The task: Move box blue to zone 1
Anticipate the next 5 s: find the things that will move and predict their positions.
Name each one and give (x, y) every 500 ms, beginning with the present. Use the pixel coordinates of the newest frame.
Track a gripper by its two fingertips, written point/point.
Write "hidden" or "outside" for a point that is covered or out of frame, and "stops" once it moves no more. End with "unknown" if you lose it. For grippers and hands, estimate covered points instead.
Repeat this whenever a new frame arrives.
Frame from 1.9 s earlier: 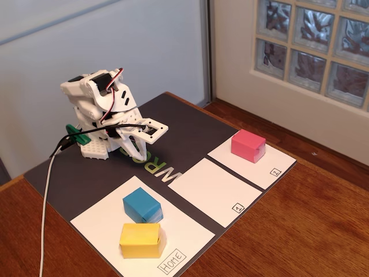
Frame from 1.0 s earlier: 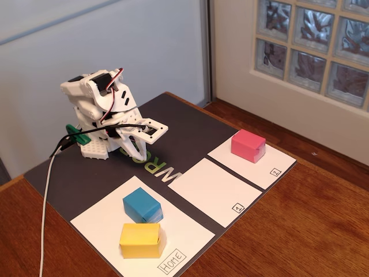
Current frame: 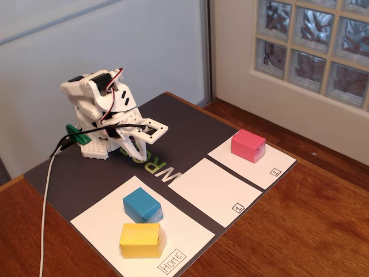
gripper: (139, 162)/(139, 162) (139, 162)/(139, 162) (139, 162)/(139, 162) (140, 157)/(140, 157) (147, 140)/(147, 140) (138, 149)/(138, 149) (142, 181)/(142, 181) (149, 192)/(142, 198) (154, 187)/(121, 216) (156, 194)/(123, 221) (156, 201)/(141, 212)

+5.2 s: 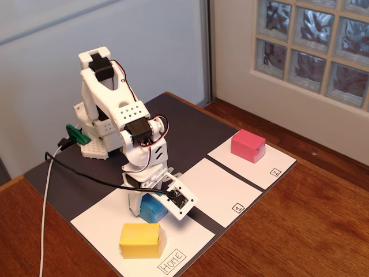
blue box: (149, 204) (151, 179) (177, 143) (197, 152) (208, 173) (211, 180) (213, 180) stops
gripper: (155, 201)/(143, 211) (153, 177)/(140, 187) (182, 140)/(169, 149) (205, 152)/(192, 161) (214, 170)/(201, 179) (222, 177)/(209, 187) (222, 174)/(199, 190) (210, 131)/(190, 147) (166, 103)/(164, 104) (131, 130)/(131, 130) (134, 150)/(134, 150)

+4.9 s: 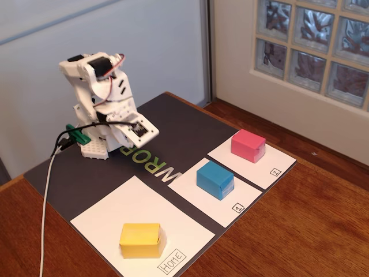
gripper: (131, 148)/(131, 148) (138, 160)/(138, 160) (138, 165)/(138, 165) (141, 164)/(141, 164) stops

